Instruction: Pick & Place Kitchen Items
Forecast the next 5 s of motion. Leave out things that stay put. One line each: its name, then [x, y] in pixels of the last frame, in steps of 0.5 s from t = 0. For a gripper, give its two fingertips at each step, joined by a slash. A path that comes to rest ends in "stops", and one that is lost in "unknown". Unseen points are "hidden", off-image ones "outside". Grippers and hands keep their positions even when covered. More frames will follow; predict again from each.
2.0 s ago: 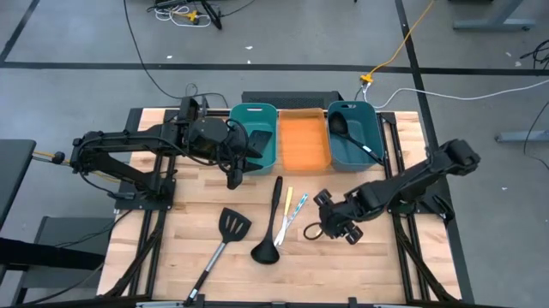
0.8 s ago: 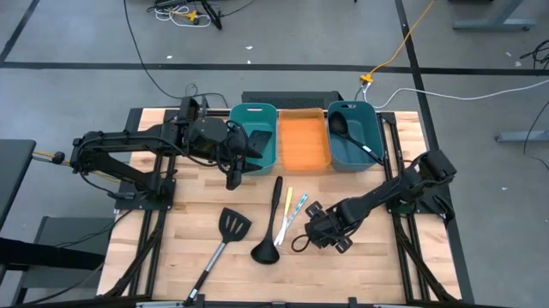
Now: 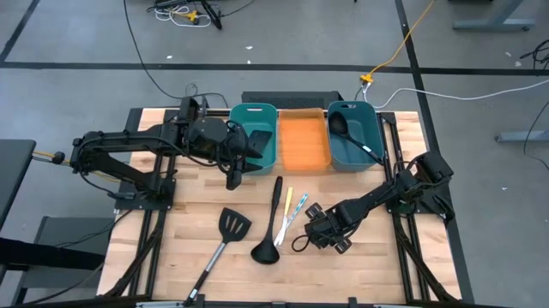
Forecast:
yellow-handled knife: hidden hidden hidden hidden hidden hidden hidden hidden [316, 187] [313, 179] [314, 165]
robot's left gripper: [262, 157]/[262, 168] [262, 157]/[262, 168] [262, 157]/[262, 168] [262, 157]/[262, 168] [262, 159]/[262, 169] [262, 159]/[262, 169] [262, 159]/[262, 169] [262, 159]/[262, 169] [253, 148]/[253, 159] [243, 139]/[243, 150] [243, 136]/[243, 148]
robot's right gripper: [326, 238]/[318, 228] [326, 239]/[321, 233] [326, 239]/[322, 234] [325, 239]/[322, 235] [327, 239]/[323, 235] [326, 239]/[322, 235] [312, 237]/[309, 232] [303, 226]/[301, 220] [295, 209]/[293, 203] [286, 181]/[286, 176] [287, 157]/[289, 152]

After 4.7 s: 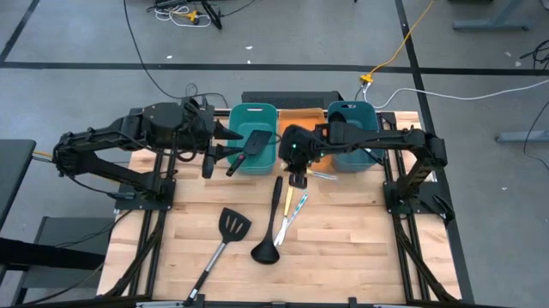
yellow-handled knife: [311, 173] [315, 159] [316, 152] [312, 149] [313, 144] [313, 143] [312, 143] [309, 143] [298, 144] stops
robot's right gripper: [286, 171]/[286, 165] [290, 146]/[292, 142] [293, 133]/[296, 129] [289, 125]/[292, 123] [292, 120]/[296, 118] [293, 120]/[297, 118] [292, 124]/[296, 122] [292, 124]/[296, 122] [290, 124]/[298, 120] [289, 115]/[296, 109] [281, 125]/[286, 118]

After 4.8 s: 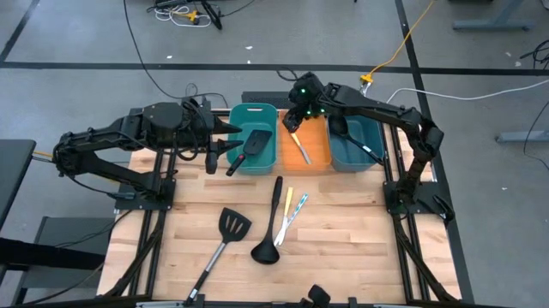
robot's right gripper: [285, 118]/[291, 111] [275, 147]/[279, 138] [275, 174]/[276, 164] [282, 186]/[282, 175] [297, 197]/[295, 186] [311, 200]/[307, 190] [309, 201]/[304, 191] [308, 205]/[302, 196] stops

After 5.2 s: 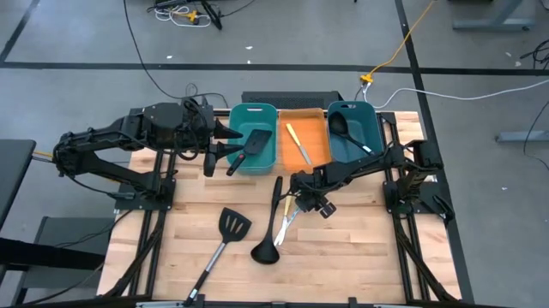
robot's right gripper: [309, 205]/[302, 198] [307, 203]/[302, 196] [307, 204]/[300, 195] [308, 204]/[300, 195] [308, 204]/[302, 197] [308, 203]/[304, 199] [307, 202]/[305, 200] [306, 201]/[303, 198] [314, 201]/[311, 199] [316, 201]/[314, 198] [318, 198]/[316, 195]

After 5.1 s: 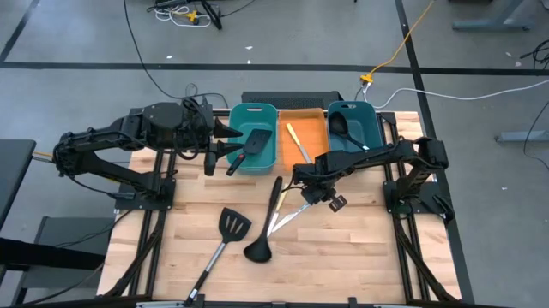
blue patterned knife: [293, 215] [292, 194] [291, 174] [289, 154] [296, 144] [303, 135] [311, 127] [307, 118] [308, 106] [308, 106] [302, 125]
robot's right gripper: [320, 198]/[317, 195] [319, 195]/[317, 192] [318, 177]/[317, 174] [317, 160]/[317, 157] [322, 146]/[323, 143] [324, 141]/[327, 139] [325, 145]/[327, 143] [320, 139]/[322, 137] [320, 123]/[322, 122] [320, 127]/[322, 125] [315, 143]/[317, 141]

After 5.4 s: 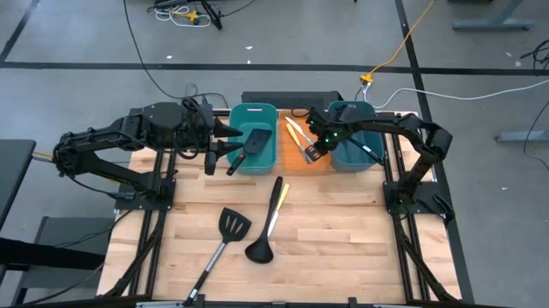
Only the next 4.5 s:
robot's left gripper: [243, 134]/[244, 145] [243, 134]/[244, 144] [243, 134]/[244, 144] [243, 137]/[244, 148] [254, 175]/[253, 185] [248, 185]/[248, 195] [247, 186]/[246, 195] [246, 185]/[245, 195] [231, 169]/[231, 178] [213, 148]/[213, 158]
robot's right gripper: [318, 153]/[321, 152] [314, 153]/[318, 150] [308, 146]/[313, 142] [302, 153]/[305, 145] [303, 155]/[306, 147] [302, 163]/[303, 154] [296, 183]/[294, 174] [292, 188]/[289, 175] [291, 190]/[284, 177] [292, 197]/[284, 187]

